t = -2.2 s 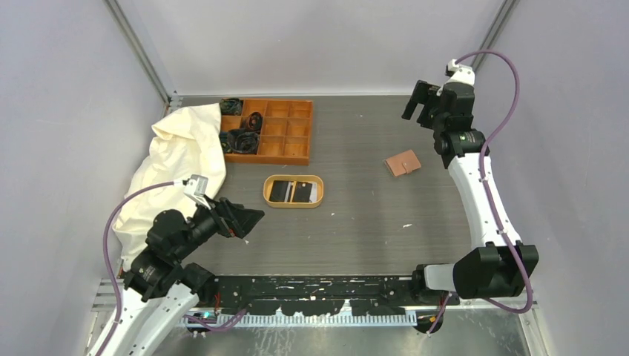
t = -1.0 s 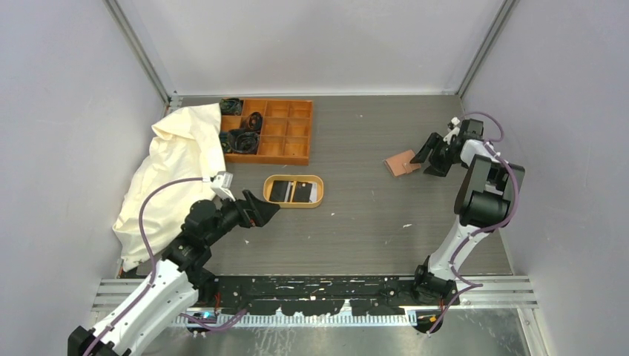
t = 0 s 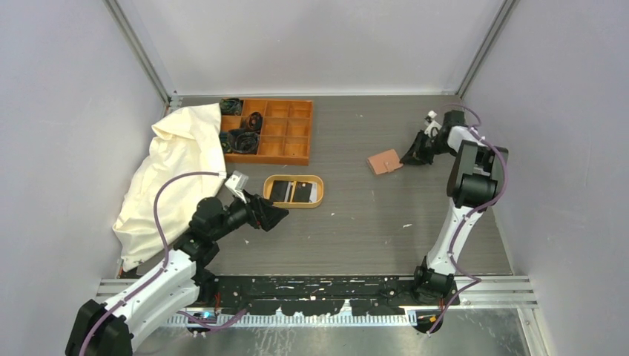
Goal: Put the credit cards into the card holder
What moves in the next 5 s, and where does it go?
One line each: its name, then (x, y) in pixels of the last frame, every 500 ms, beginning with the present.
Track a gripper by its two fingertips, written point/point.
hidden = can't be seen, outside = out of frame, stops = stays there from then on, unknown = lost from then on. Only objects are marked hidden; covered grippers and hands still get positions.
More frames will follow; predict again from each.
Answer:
brown leather card holder: (384, 161) (348, 206) (337, 227) (337, 227) (337, 227) (338, 226) (338, 224) (338, 221) (338, 219) (335, 220) (335, 226)
robot's left gripper: (273, 202)/(287, 210) (282, 210)/(293, 224) (290, 225)/(301, 235) (305, 227)/(315, 240) (315, 226)/(324, 237) (323, 229)/(331, 243) (335, 227)/(342, 246) (334, 223)/(339, 235) (331, 224)/(331, 224) (320, 224)/(321, 224) (314, 232)/(315, 232)
robot's right gripper: (400, 162)/(401, 163) (360, 193)/(360, 193) (341, 207)/(347, 193) (349, 235)/(345, 215) (342, 230)/(339, 217) (342, 225)/(341, 224) (342, 219)/(342, 218) (341, 220)/(341, 219) (345, 214)/(345, 212) (350, 212)/(350, 211) (361, 235)/(360, 232)

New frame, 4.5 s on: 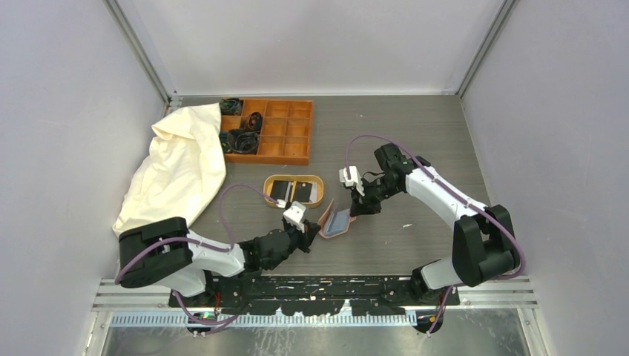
brown leather card holder: (335, 220) (335, 227) (335, 233) (341, 241) (343, 245) (344, 245) (345, 244) (344, 242) (344, 239) stops
robot's left gripper: (319, 225)/(320, 225) (313, 233)/(314, 233) (313, 237)/(314, 238) (318, 243)/(319, 243) (314, 245)/(321, 248) (314, 241)/(321, 247) (327, 257)/(331, 267) (342, 253)/(344, 266) (339, 246)/(341, 260) (337, 240)/(341, 250) (338, 241)/(342, 250)
robot's right gripper: (350, 214)/(350, 212) (362, 236)/(360, 233) (361, 239)/(356, 228) (339, 235)/(337, 231) (328, 229)/(327, 225) (344, 234)/(341, 226) (352, 241)/(347, 231) (362, 242)/(355, 230) (368, 240)/(360, 224) (369, 241)/(361, 225) (367, 234)/(360, 219)

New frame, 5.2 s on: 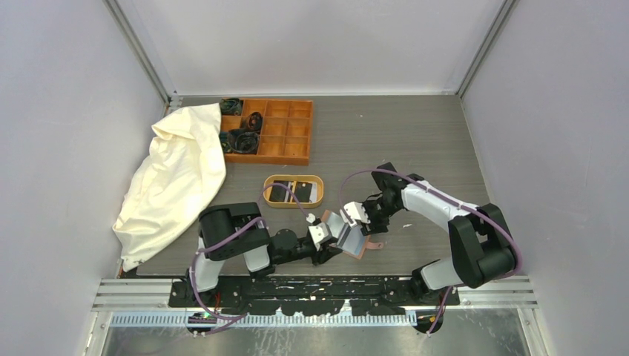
brown leather card holder: (345, 235) (345, 235) (346, 234) (348, 234) (349, 234) (354, 228) (365, 215) stops
robot's left gripper: (339, 241)/(343, 250) (340, 242)/(344, 250) (341, 241)/(345, 252) (342, 241)/(347, 252) (343, 241)/(347, 250) (347, 237)/(349, 239) (363, 221)/(367, 223) (364, 219)/(371, 222) stops
robot's right gripper: (365, 233)/(359, 219) (365, 235)/(357, 220) (364, 234)/(358, 221) (360, 231)/(357, 221) (354, 217)/(354, 208) (354, 205)/(359, 201) (371, 194)/(377, 195) (376, 203)/(382, 205) stops

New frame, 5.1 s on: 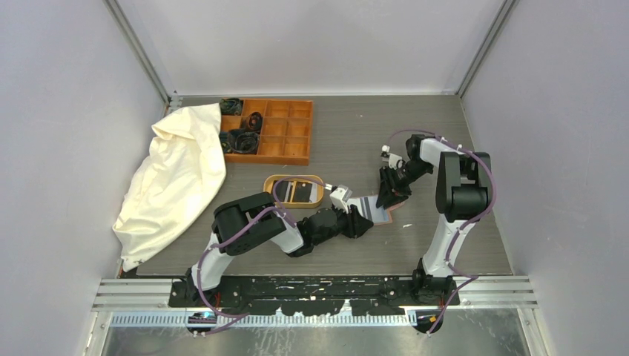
robot's left gripper: (366, 220)/(373, 223) (367, 220)/(373, 223) (365, 220)/(375, 225) (360, 220)/(370, 226) (349, 217)/(360, 222) (352, 217)/(360, 221) (358, 215)/(365, 219) (365, 210)/(372, 214) (363, 206)/(369, 209) (363, 205)/(364, 206) (367, 202)/(369, 203)
robot's right gripper: (377, 206)/(383, 207) (372, 205)/(377, 207) (367, 202)/(370, 204) (366, 205)/(370, 206) (371, 198)/(376, 198) (360, 203)/(367, 202) (362, 201)/(370, 201) (365, 200)/(373, 201) (368, 203)/(373, 204) (370, 200)/(376, 201) (370, 195)/(378, 198)

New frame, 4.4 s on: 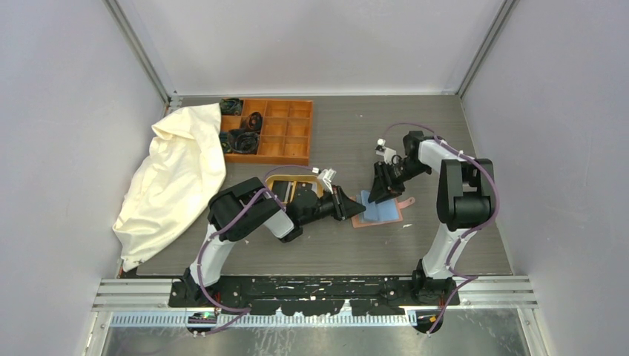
brown leather card holder: (376, 208) (379, 208) (382, 207) (386, 207) (393, 207) (400, 207) stops
robot's left gripper: (363, 205)/(365, 206) (366, 202)/(368, 203) (368, 202)/(370, 203) (367, 203)/(371, 204) (365, 201)/(368, 202) (382, 195)/(383, 195) (383, 198)/(385, 198) (390, 204)/(392, 205) (411, 216)/(414, 218) (382, 203)/(386, 207) (321, 183)/(335, 198)
robot's right gripper: (369, 201)/(376, 202) (370, 194)/(378, 197) (369, 194)/(379, 198) (375, 198)/(381, 199) (383, 197)/(388, 197) (391, 195)/(396, 195) (392, 195)/(396, 196) (398, 186)/(405, 188) (429, 183)/(434, 185) (421, 189)/(426, 191) (406, 203)/(412, 204)

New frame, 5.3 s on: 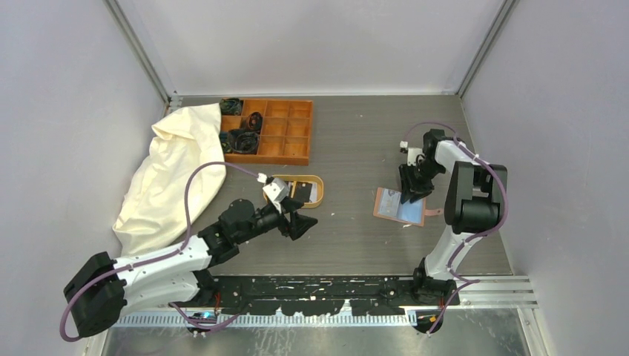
brown leather card holder: (400, 207) (400, 207) (387, 206) (382, 206) (379, 206) (363, 204) (350, 209) (352, 208) (357, 199) (360, 193) (361, 192)
robot's left gripper: (304, 204)/(317, 219) (293, 206)/(306, 221) (292, 211)/(305, 225) (292, 211)/(304, 226) (289, 212)/(301, 226) (286, 212)/(298, 226) (287, 217)/(300, 227) (288, 220)/(301, 228) (274, 212)/(290, 218) (272, 198)/(289, 203) (275, 182)/(292, 186)
robot's right gripper: (403, 202)/(410, 201) (394, 200)/(401, 199) (377, 198)/(384, 197) (387, 198)/(394, 194) (409, 208)/(409, 208) (375, 191)/(376, 191) (360, 193)/(363, 191) (339, 237)/(339, 235) (347, 225)/(347, 222) (370, 203)/(371, 199) (329, 176)/(343, 160)

